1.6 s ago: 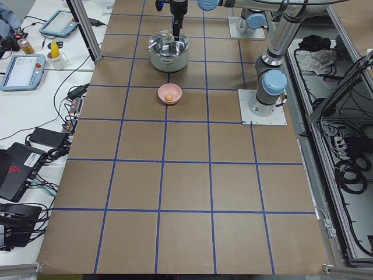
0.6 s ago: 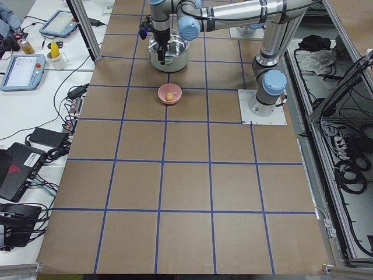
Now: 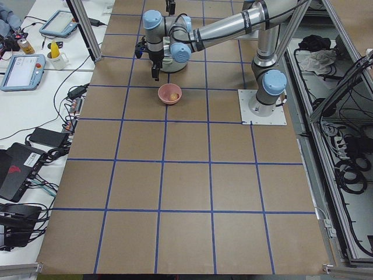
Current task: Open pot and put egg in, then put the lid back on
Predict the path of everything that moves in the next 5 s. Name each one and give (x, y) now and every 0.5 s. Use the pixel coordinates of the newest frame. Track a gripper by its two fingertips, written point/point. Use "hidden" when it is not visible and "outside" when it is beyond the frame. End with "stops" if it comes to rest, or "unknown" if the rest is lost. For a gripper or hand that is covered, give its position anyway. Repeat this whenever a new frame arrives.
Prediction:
glass pot lid: (168, 43) (168, 43) (168, 43) (168, 43) (168, 40) (168, 29) (168, 18) (168, 9) (170, 3) (172, 0) (173, 0)
right gripper: (156, 81)/(157, 76) (163, 89)/(164, 84) (170, 98)/(170, 92) (171, 100)/(171, 95) (170, 101)/(170, 95) (169, 102)/(170, 96) (168, 102)/(169, 96) (167, 103)/(168, 97) (168, 102)/(168, 96) stops
left gripper: (171, 17)/(171, 13) (171, 27)/(171, 23) (170, 38)/(170, 33) (169, 41)/(169, 36) (169, 38)/(169, 34) (168, 26)/(168, 22) (167, 15)/(167, 11) (167, 7)/(167, 3) outside outside outside

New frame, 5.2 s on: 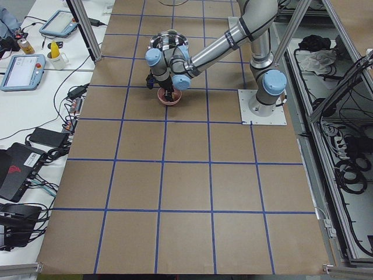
brown egg: (171, 97) (170, 96) (168, 94) (168, 78) (169, 59) hidden hidden hidden hidden hidden hidden
glass pot lid: (173, 0) (173, 0) (173, 0) hidden hidden hidden hidden hidden (171, 3) (171, 16) (170, 30)
right gripper: (171, 100)/(171, 96) (170, 100)/(170, 95) (167, 97)/(168, 93) (167, 81)/(168, 77) (169, 62)/(169, 58) (170, 51)/(170, 47) (169, 48)/(169, 43) (165, 52)/(165, 47) (168, 58)/(168, 53) (176, 52)/(176, 48) (182, 45)/(182, 42)

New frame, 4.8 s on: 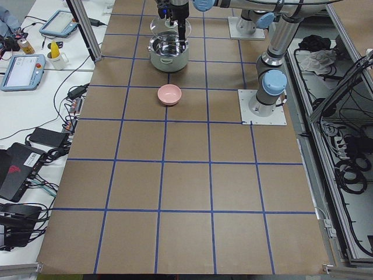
glass pot lid: (170, 27) (170, 34) (170, 39) (170, 41) stops
right gripper: (182, 46)/(182, 43) (182, 43)/(182, 39) (180, 40)/(180, 37) (178, 39)/(178, 36) stops
left gripper: (171, 26)/(171, 22) (171, 32)/(171, 28) (171, 36)/(171, 33) (171, 39)/(171, 35) (171, 39)/(171, 36) (170, 40)/(170, 36) (170, 40)/(170, 36) (169, 40)/(169, 35) (168, 34)/(168, 29) outside outside

